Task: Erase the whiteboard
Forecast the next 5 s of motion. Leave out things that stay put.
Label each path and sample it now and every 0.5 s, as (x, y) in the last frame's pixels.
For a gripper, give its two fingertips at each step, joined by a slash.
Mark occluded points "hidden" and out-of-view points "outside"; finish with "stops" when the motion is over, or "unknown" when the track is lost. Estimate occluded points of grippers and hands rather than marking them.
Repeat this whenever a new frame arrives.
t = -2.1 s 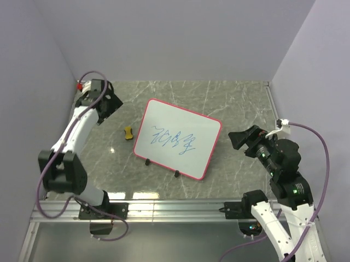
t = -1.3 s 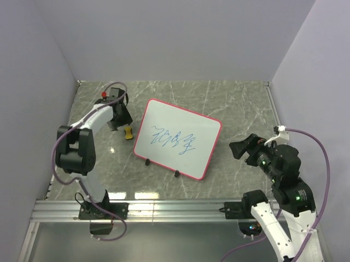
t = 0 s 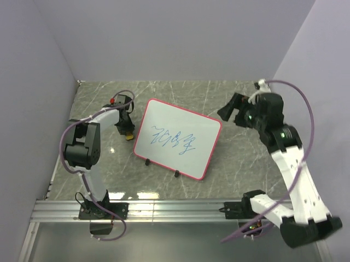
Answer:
yellow and black eraser: (129, 133) (134, 123) (165, 143) (182, 152) (188, 155) (171, 150) (176, 161) (168, 152) (138, 134) (156, 130) (167, 127)
robot's left gripper: (127, 134)/(131, 132) (133, 121)/(137, 119) (164, 141)/(169, 141) (191, 157)/(195, 159) (186, 152)/(191, 153) (166, 146)/(170, 146) (179, 155)/(184, 155) (165, 144)/(169, 143) (132, 133)/(136, 132) (153, 126)/(157, 125) (173, 130)/(177, 130)
robot's right gripper: (219, 111)/(235, 116) (200, 103)/(212, 108) (187, 111)/(196, 114) (190, 115)/(193, 116) (191, 115)/(193, 115) (191, 115)/(193, 115) (192, 114)/(194, 115) (191, 114)/(193, 114) (190, 116)/(191, 117) stops

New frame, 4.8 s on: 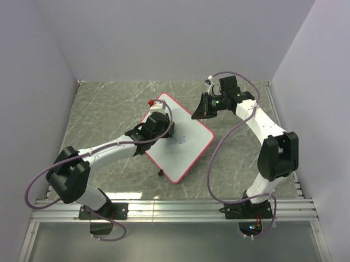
yellow and black eraser: (171, 129) (163, 124) (155, 120) (168, 122) (163, 124) (186, 143) (176, 140) (158, 131) (148, 128) (139, 134) (136, 145)
robot's left gripper: (169, 128)/(173, 128) (155, 123)/(159, 123) (154, 119)/(158, 118) (172, 122)/(175, 122) (156, 120)/(160, 120) (190, 143)/(194, 144) (174, 139)/(178, 139) (157, 128)/(160, 128) (144, 132)/(148, 131) (139, 127)/(143, 126) (128, 149)/(132, 148)
robot's right gripper: (192, 118)/(193, 118) (191, 118)/(192, 118) (191, 118)/(192, 118) (192, 119)/(192, 119) (191, 118)/(191, 118) (191, 116)/(192, 116) (191, 116)/(191, 116) (192, 117)/(193, 118) (192, 119)/(192, 119) (188, 118)/(195, 120) (189, 115)/(200, 117)

